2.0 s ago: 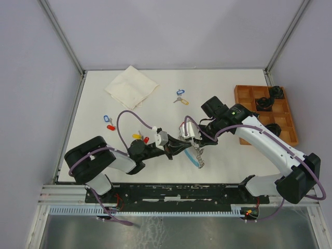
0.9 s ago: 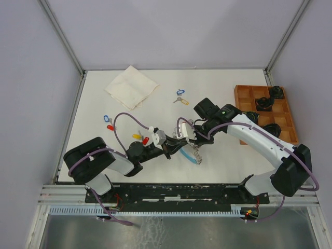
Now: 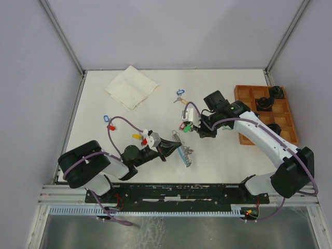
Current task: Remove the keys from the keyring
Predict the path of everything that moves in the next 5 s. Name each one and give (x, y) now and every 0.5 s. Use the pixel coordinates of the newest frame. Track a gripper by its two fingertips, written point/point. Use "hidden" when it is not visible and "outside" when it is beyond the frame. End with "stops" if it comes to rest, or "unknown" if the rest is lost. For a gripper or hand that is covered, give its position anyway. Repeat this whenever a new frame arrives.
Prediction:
large metal keyring with blue handle: (182, 149) (174, 148) (169, 147) (169, 147) (171, 147) (173, 147) (177, 143) (181, 143) (181, 151) (181, 158) (180, 159)
robot's left gripper: (181, 143)/(181, 143) (174, 140)/(174, 140) (167, 138)/(167, 138) (167, 139)/(167, 139) (169, 140)/(169, 140) (172, 140)/(172, 140) (176, 133)/(176, 133) (180, 136)/(180, 136) (183, 145)/(183, 145) (184, 150)/(184, 150) (184, 150)/(184, 150)
robot's right gripper: (201, 136)/(201, 136) (210, 116)/(210, 116) (212, 117)/(212, 117) (207, 122)/(208, 121) (200, 122)/(204, 118) (200, 143)/(199, 125) (198, 148)/(195, 130) (196, 144)/(193, 126) (195, 148)/(191, 130) (190, 154)/(184, 139) (188, 154)/(185, 150)

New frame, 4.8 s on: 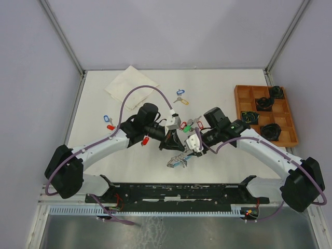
large metal keyring with blue handle: (180, 159) (180, 160) (184, 156) (184, 153) (186, 147) (187, 147) (188, 148) (181, 136) (172, 119) (175, 114) hidden
robot's left gripper: (184, 150)/(184, 150) (184, 149)/(184, 149) (163, 132)/(169, 150) (154, 134)/(161, 148) (163, 140)/(168, 149) (173, 140)/(176, 145) (178, 147)/(178, 147) (171, 128)/(172, 129) (167, 116)/(167, 117) (170, 116)/(170, 117) (172, 122)/(172, 123)
robot's right gripper: (188, 155)/(184, 147) (187, 152)/(187, 152) (189, 147)/(189, 147) (189, 144)/(189, 144) (192, 139)/(192, 139) (191, 139)/(191, 139) (192, 141)/(192, 140) (198, 134)/(200, 122) (192, 133)/(195, 121) (188, 127)/(191, 116) (187, 123)/(189, 116)

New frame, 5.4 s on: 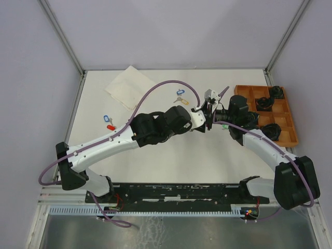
large metal keyring with blue handle: hidden hidden hidden hidden hidden hidden hidden (185, 133) (191, 136) (198, 140) (199, 152)
robot's left gripper: (171, 122)/(172, 123) (172, 123)/(172, 124) (171, 123)/(171, 123) (170, 123)/(171, 124) (169, 123)/(169, 124) (170, 127)/(170, 128) (172, 129)/(172, 130) (174, 132)/(174, 132) (163, 136)/(171, 147) (169, 133)/(177, 147) (175, 134)/(178, 139)
robot's right gripper: (186, 125)/(187, 118) (183, 129)/(184, 123) (184, 130)/(184, 130) (185, 130)/(185, 130) (188, 130)/(188, 130) (193, 132)/(193, 132) (196, 132)/(196, 132) (196, 131)/(196, 131) (202, 133)/(202, 133) (206, 130)/(206, 130) (204, 137)/(204, 137)

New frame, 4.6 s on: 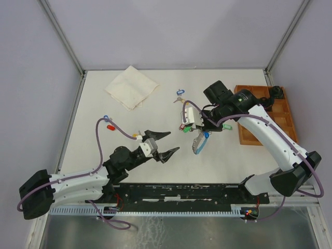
large metal keyring with blue handle: (200, 142) (198, 157) (203, 154) (201, 152) (199, 152) (196, 156) (200, 158) (200, 155) (199, 157) (199, 156) (197, 153)
robot's left gripper: (171, 133)/(179, 146) (179, 136)/(181, 140) (191, 140)/(192, 145) (194, 141)/(195, 144) (194, 141)/(195, 144) (193, 138)/(195, 146) (195, 138)/(198, 146) (197, 139)/(200, 145) (198, 138)/(201, 145) (201, 143)/(201, 143) (197, 141)/(197, 141)
robot's right gripper: (205, 130)/(205, 130) (205, 140)/(205, 140) (202, 139)/(202, 139) (201, 140)/(201, 140) (200, 140)/(200, 140) (201, 142)/(201, 142) (201, 142)/(201, 142) (202, 144)/(202, 144) (202, 143)/(202, 143) (202, 143)/(202, 143) (200, 142)/(199, 141)

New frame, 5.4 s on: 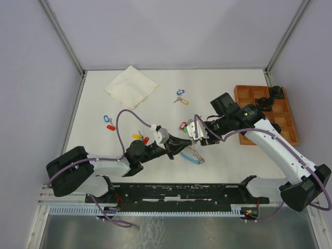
large metal keyring with blue handle: (192, 155) (190, 155) (191, 151) (190, 150) (190, 150) (189, 151) (189, 153) (190, 155) (188, 152) (183, 149) (182, 149)
robot's left gripper: (191, 141)/(191, 141) (188, 139)/(188, 139) (188, 140)/(188, 140) (185, 137)/(188, 144) (179, 135)/(184, 148) (180, 136)/(186, 148) (188, 134)/(192, 144) (193, 142)/(193, 142) (188, 141)/(188, 141) (185, 137)/(185, 137) (185, 137)/(185, 137)
robot's right gripper: (201, 144)/(198, 135) (195, 145)/(193, 136) (192, 142)/(192, 142) (196, 143)/(196, 143) (199, 141)/(199, 141) (198, 143)/(198, 143) (198, 143)/(198, 143) (198, 143)/(198, 143) (198, 145)/(196, 137) (189, 139)/(188, 132) (188, 136)/(188, 135)

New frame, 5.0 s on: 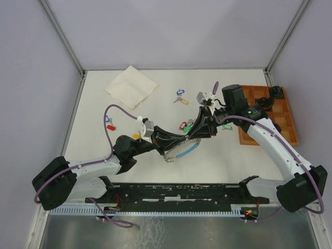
large metal keyring with blue handle: (182, 149) (183, 150) (193, 151) (195, 154) (194, 154) (192, 155) (189, 155) (187, 155) stops
robot's left gripper: (185, 137)/(185, 137) (184, 133)/(186, 141) (183, 126)/(188, 138) (193, 134)/(195, 142) (197, 140)/(198, 143) (199, 142)/(199, 143) (197, 142)/(197, 142) (190, 143)/(190, 143) (189, 140)/(189, 140) (189, 138)/(189, 138) (189, 136)/(189, 136)
robot's right gripper: (188, 137)/(188, 134) (191, 136)/(191, 136) (197, 139)/(197, 139) (198, 140)/(198, 140) (198, 140)/(198, 140) (199, 140)/(199, 140) (198, 142)/(198, 139) (201, 140)/(199, 132) (197, 145)/(195, 139) (195, 141)/(193, 137) (192, 144)/(191, 141)

